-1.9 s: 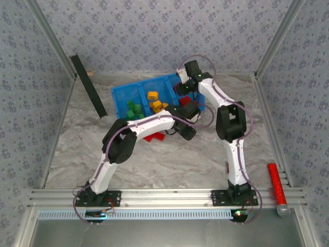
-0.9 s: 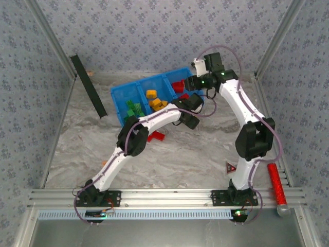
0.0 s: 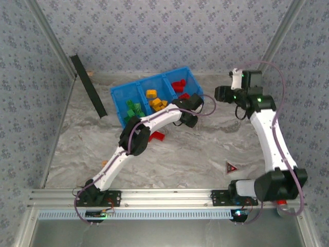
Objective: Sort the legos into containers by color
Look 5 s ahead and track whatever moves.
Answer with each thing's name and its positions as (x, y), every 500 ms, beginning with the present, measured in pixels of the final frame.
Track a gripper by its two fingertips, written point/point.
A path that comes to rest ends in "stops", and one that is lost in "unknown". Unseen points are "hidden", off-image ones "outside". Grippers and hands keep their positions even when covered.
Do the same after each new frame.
red lego brick: (158, 136) (158, 136) (158, 136) (158, 136) (158, 136) (160, 133) (168, 120) (175, 107) (181, 96) hidden hidden
robot's left gripper: (188, 121)/(192, 124) (178, 113)/(182, 115) (156, 102)/(160, 102) (153, 100)/(160, 100) (153, 93)/(163, 94) (150, 88)/(160, 89) (132, 101)/(143, 101) (120, 107)/(130, 105) (110, 110)/(121, 109) (107, 114)/(118, 112) (106, 114)/(118, 112)
robot's right gripper: (218, 92)/(230, 92) (197, 121)/(209, 118) (171, 143)/(183, 136) (155, 147)/(165, 137) (155, 144)/(163, 134) (157, 140)/(165, 130) (162, 138)/(166, 132) (178, 131)/(182, 128) (187, 93)/(192, 91) (186, 92)/(191, 90) (187, 96)/(196, 92)

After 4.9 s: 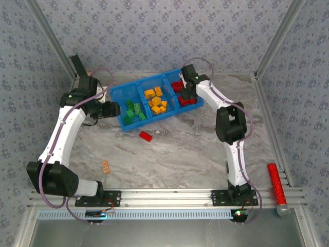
red lego brick: (146, 136) (146, 136) (146, 136) (146, 136) (146, 136) (146, 136) hidden hidden hidden hidden (182, 93)
robot's left gripper: (106, 114)/(118, 112) (106, 114)/(118, 112) (105, 116)/(117, 113) (101, 121)/(114, 119) (98, 122)/(113, 121) (98, 123)/(112, 121) (98, 130)/(113, 128) (97, 131)/(114, 128) (94, 125)/(113, 122) (87, 118)/(108, 116) (74, 121)/(94, 117)
robot's right gripper: (187, 96)/(195, 93) (183, 99)/(194, 93) (150, 133)/(161, 124) (143, 140)/(154, 130) (141, 141)/(150, 133) (148, 139)/(152, 135) (177, 119)/(182, 117) (182, 91)/(187, 88) (181, 93)/(187, 90) (182, 91)/(190, 88) (186, 81)/(204, 74)

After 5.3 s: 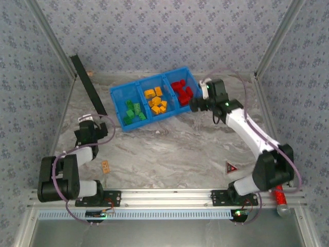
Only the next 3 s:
robot's left gripper: (83, 130)/(100, 125) (92, 122)/(110, 120) (93, 119)/(110, 117) stops
robot's right gripper: (194, 102)/(212, 96) (208, 120)/(228, 118) (225, 128)/(244, 130) (218, 120)/(237, 120) (217, 120)/(234, 120) (218, 118)/(236, 118) (218, 118)/(236, 118)

